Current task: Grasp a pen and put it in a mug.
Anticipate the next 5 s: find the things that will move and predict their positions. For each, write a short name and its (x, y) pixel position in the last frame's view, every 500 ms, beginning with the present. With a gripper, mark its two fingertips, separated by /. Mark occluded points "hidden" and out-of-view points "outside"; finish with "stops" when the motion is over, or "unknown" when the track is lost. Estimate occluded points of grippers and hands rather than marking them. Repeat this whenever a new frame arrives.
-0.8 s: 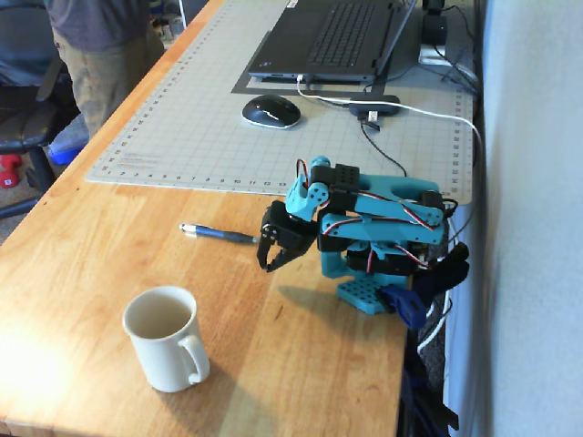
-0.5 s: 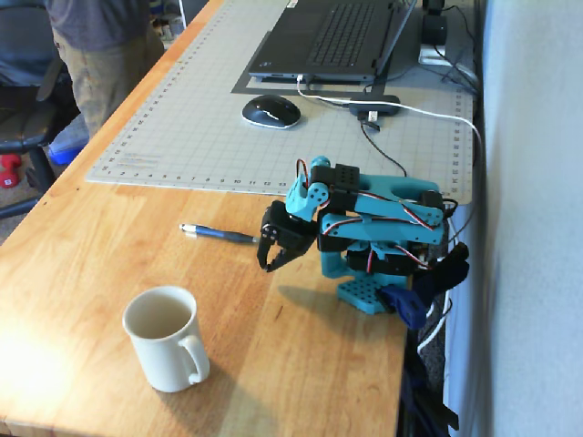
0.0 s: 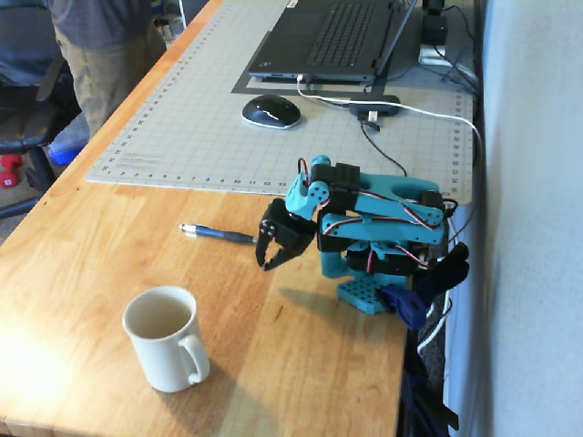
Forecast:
blue and silver pen: (221, 234) (221, 234) (221, 234) (221, 234) (216, 240) (186, 216) (153, 215) (151, 237) (151, 233) (141, 286) (131, 306)
white mug: (167, 339) (167, 339) (167, 339) (167, 339) (167, 339) (167, 339) (167, 339) (167, 339) (167, 339) (167, 340) (167, 357)
black robot gripper: (260, 265)/(265, 269) (238, 235)/(237, 245) (222, 215)/(217, 230) (229, 231)/(223, 253) (226, 241)/(223, 252) (197, 219)/(194, 228) (166, 210)/(170, 221) (145, 217)/(154, 223) (138, 218)/(140, 221) (129, 276)/(130, 280) (116, 296)/(119, 301)

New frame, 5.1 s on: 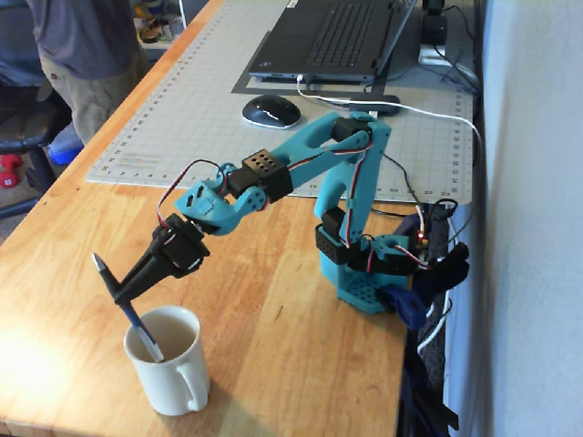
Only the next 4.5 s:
blue and silver pen: (128, 309) (178, 351) (180, 348) (182, 346) (180, 343) stops
black robot gripper: (114, 298)/(117, 303) (113, 294)/(114, 306) (109, 236)/(124, 255) (121, 194)/(145, 218) (193, 218)/(212, 232) (240, 237)/(256, 245) (250, 251)/(264, 256) (261, 258)/(267, 261) stops

